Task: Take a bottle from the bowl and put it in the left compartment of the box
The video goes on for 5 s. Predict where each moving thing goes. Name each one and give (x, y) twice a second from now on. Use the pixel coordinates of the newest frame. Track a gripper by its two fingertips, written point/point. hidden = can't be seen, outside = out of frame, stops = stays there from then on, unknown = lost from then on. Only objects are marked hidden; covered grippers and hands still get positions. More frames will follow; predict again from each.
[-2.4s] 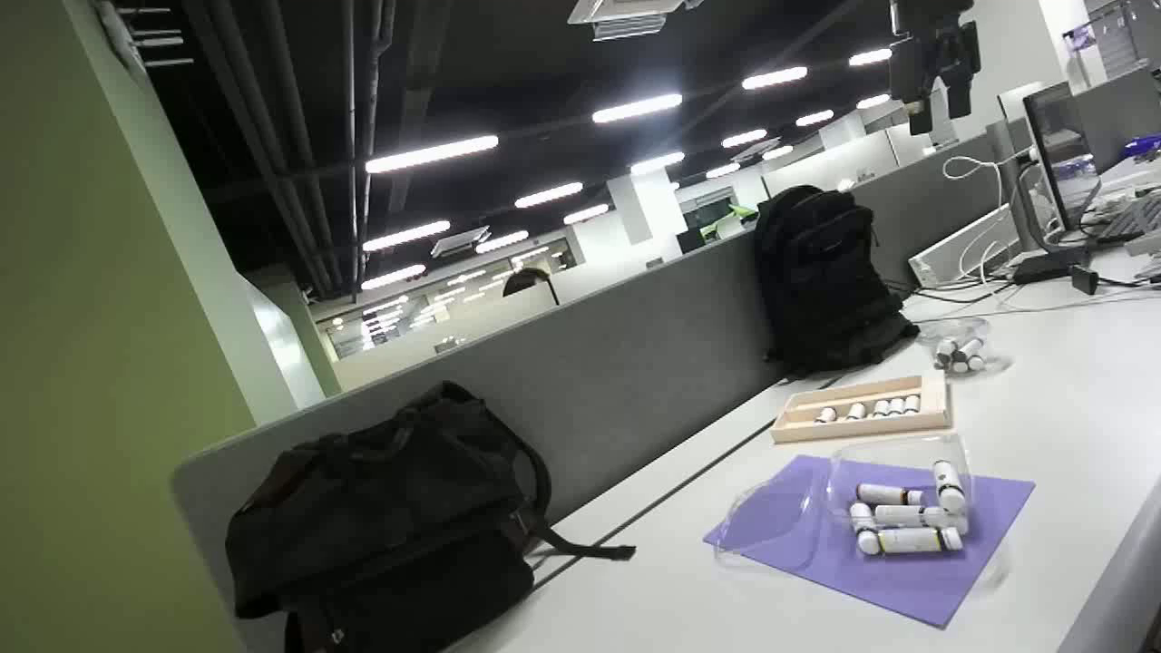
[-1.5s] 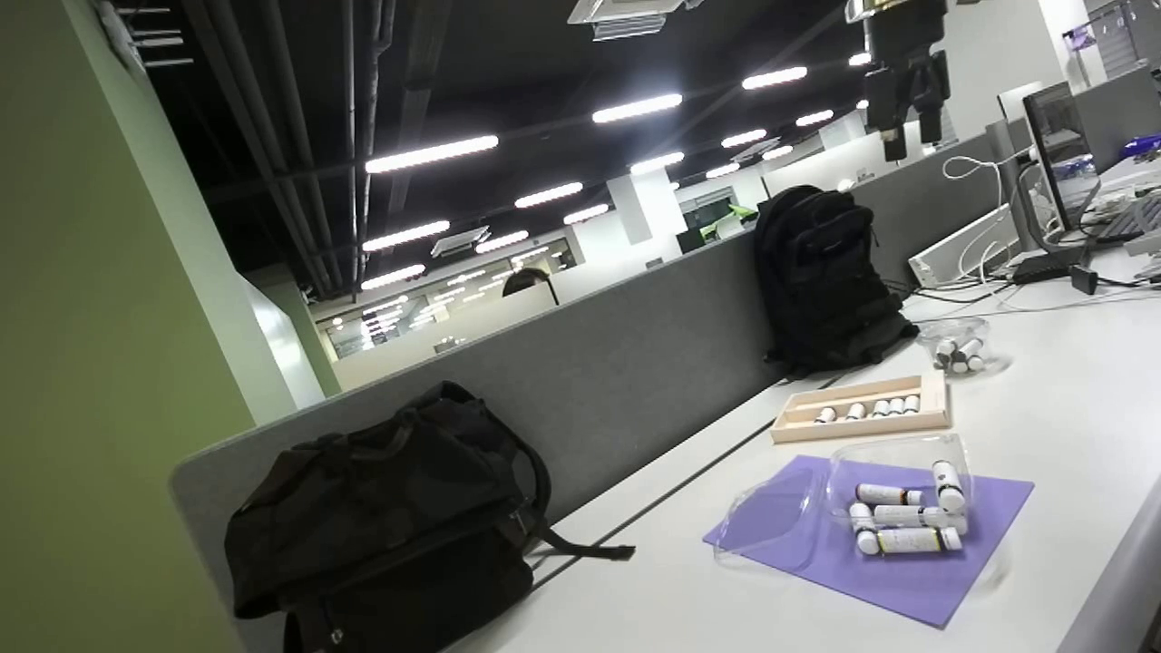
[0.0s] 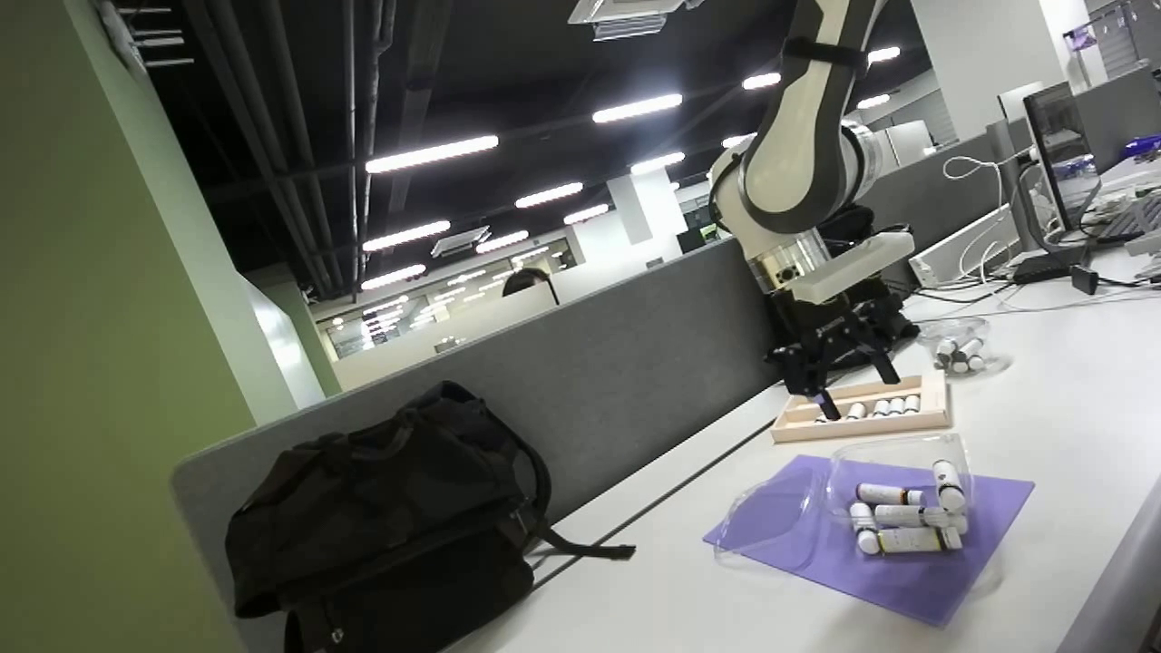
white bottle: (912, 517) (912, 517) (913, 516) (914, 514) (914, 512) (913, 505) (912, 499) (931, 498) (943, 490) (938, 491) (922, 501)
white bottle with red band: (889, 495) (889, 495) (889, 495) (892, 495) (893, 495) (897, 491) (901, 487) (909, 487) stops
gripper: (888, 385)/(835, 418) (916, 449)/(854, 481) (934, 474)/(870, 506) (941, 480)/(878, 513) (949, 485)/(888, 520) (946, 492)/(902, 519) (949, 489)/(905, 517) (931, 496)/(915, 508) (934, 499)/(933, 500) (935, 500)/(934, 501) (901, 485)/(900, 485)

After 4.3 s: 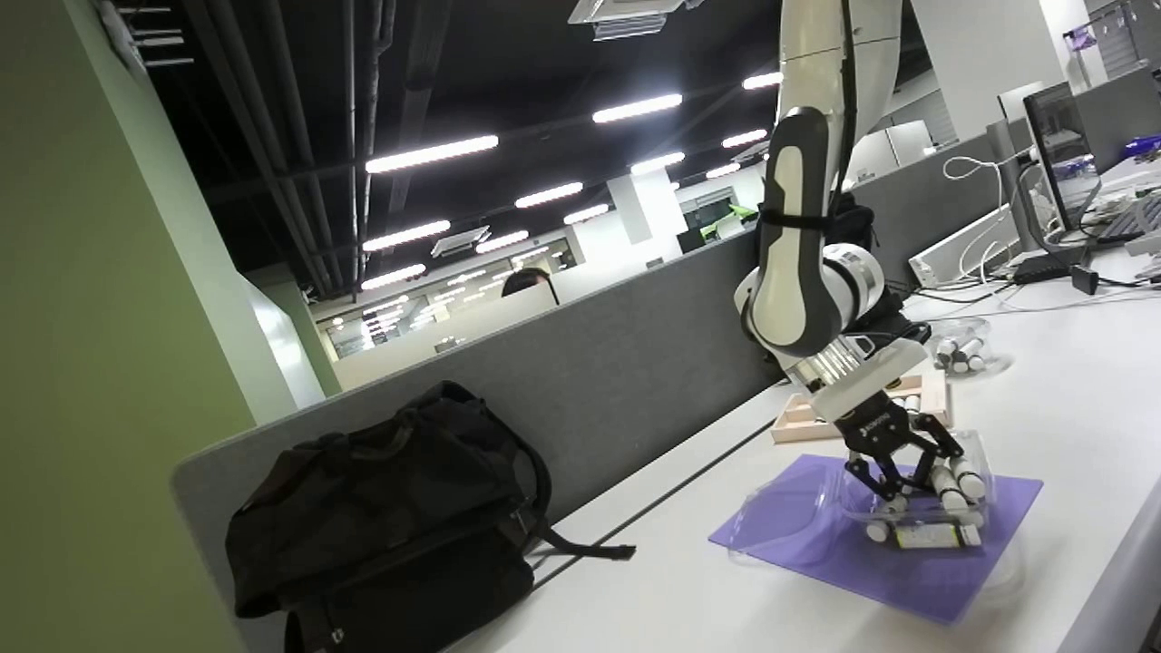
white bottle: (945, 486) (925, 500) (920, 501) (917, 502) (913, 502) (917, 502) (918, 499) (895, 475) (853, 421) (866, 399) (867, 399)
gripper: (936, 500)/(936, 501) (917, 492)/(916, 492) (884, 471)/(883, 472) (924, 475)/(895, 493) (935, 477)/(887, 511) (932, 488)/(900, 510) (929, 492)/(908, 506) (889, 468)/(866, 480) (846, 409)/(823, 418) (865, 384)/(843, 394) (864, 385)/(843, 395)

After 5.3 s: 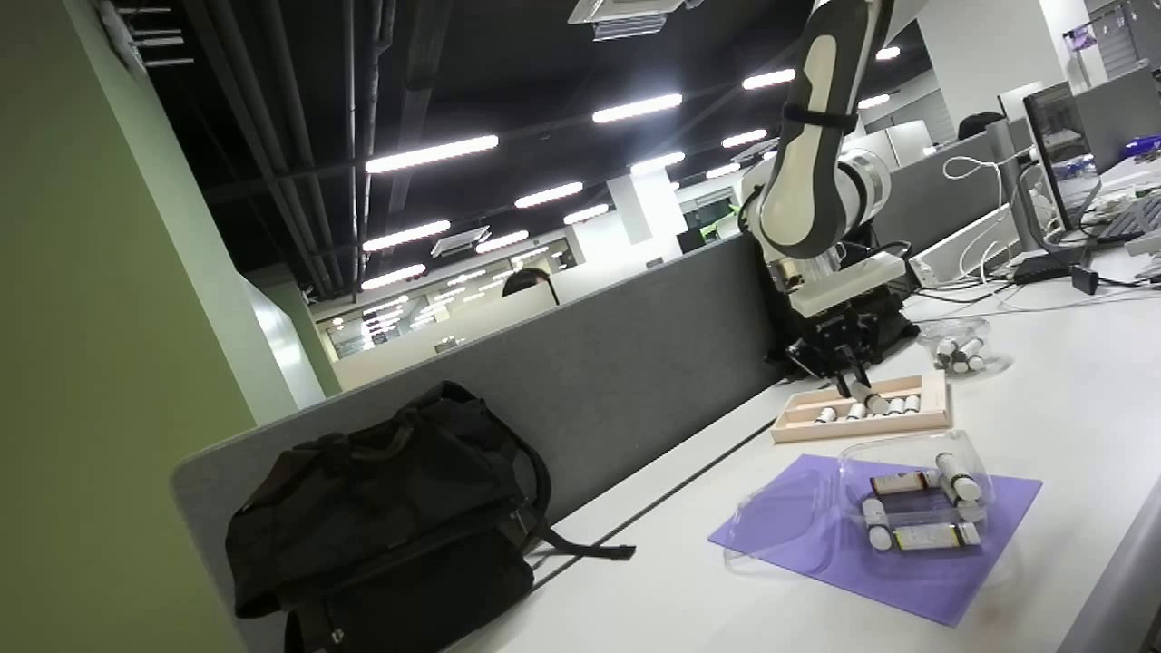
white bottle: (867, 399) (851, 369) (845, 357) (841, 347) (837, 334) (830, 338) (822, 345) (815, 351) (816, 357) (813, 367) (804, 388)
gripper: (865, 385)/(843, 395) (854, 362)/(833, 370) (849, 345)/(828, 352) (847, 343)/(826, 349) (845, 327)/(824, 331) (843, 331)/(823, 335) (838, 336)/(818, 340) (827, 350)/(808, 354) (828, 354)/(809, 359) (825, 364)/(806, 368) (817, 391)/(799, 393)

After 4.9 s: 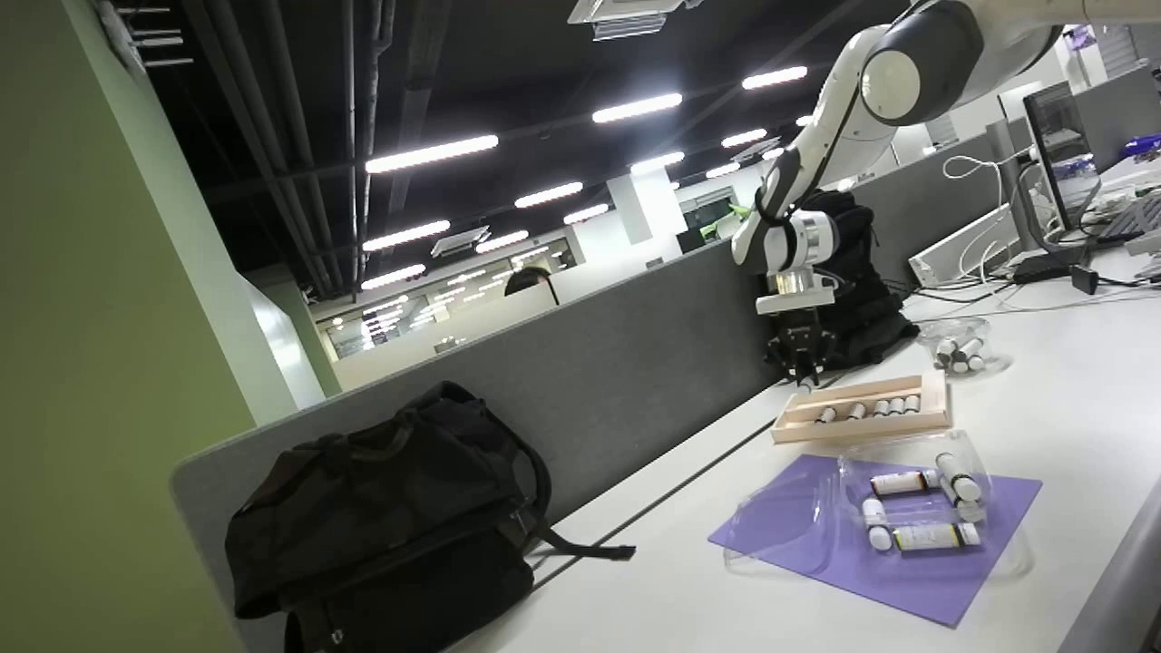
white bottle: (805, 385) (799, 399) (793, 410) (793, 413) (796, 415) (809, 415) (813, 415) (813, 415) (814, 415) (816, 416) (824, 417)
gripper: (818, 384)/(800, 385) (813, 403)/(795, 404) (805, 406)/(787, 406) (810, 411)/(792, 411) (815, 412)/(797, 413) (837, 407)/(806, 412) (835, 402)/(809, 407) (805, 396)/(799, 397) (805, 408)/(799, 408) (810, 416)/(804, 416) (818, 419)/(812, 420)

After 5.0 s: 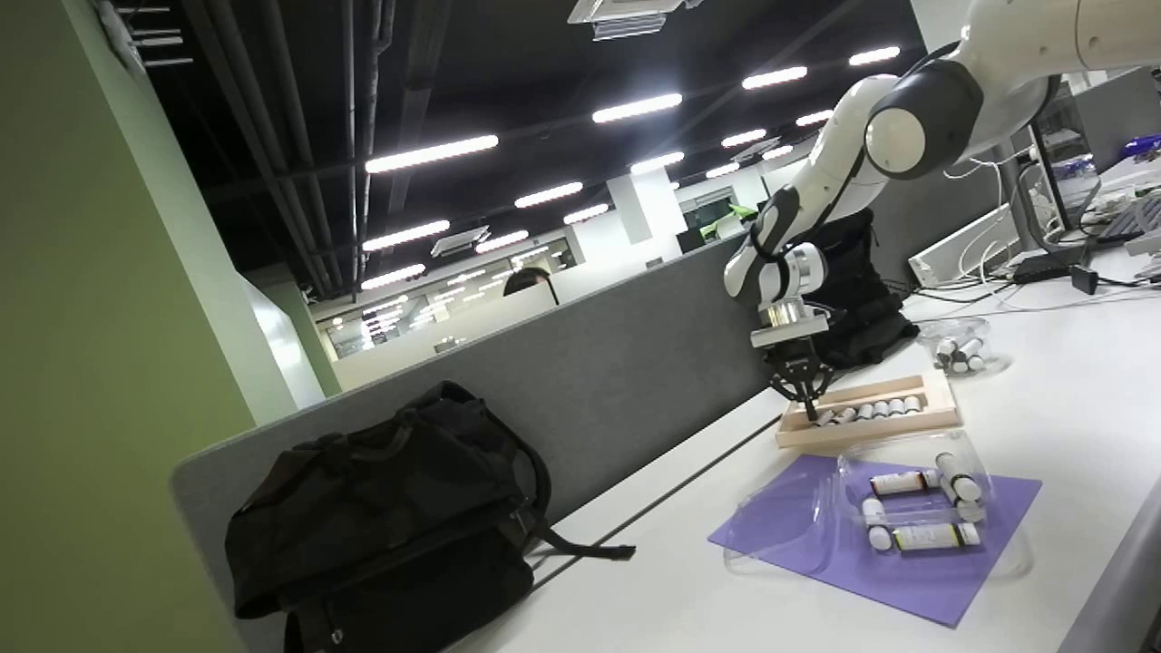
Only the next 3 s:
white bottle: (824, 417) (842, 415) (845, 415) stops
gripper: (818, 419)/(812, 420) (836, 415)/(829, 417) (841, 412)/(834, 414) (826, 417)/(820, 419) (823, 428)/(816, 430) (840, 431)/(834, 433) (852, 425)/(845, 427)

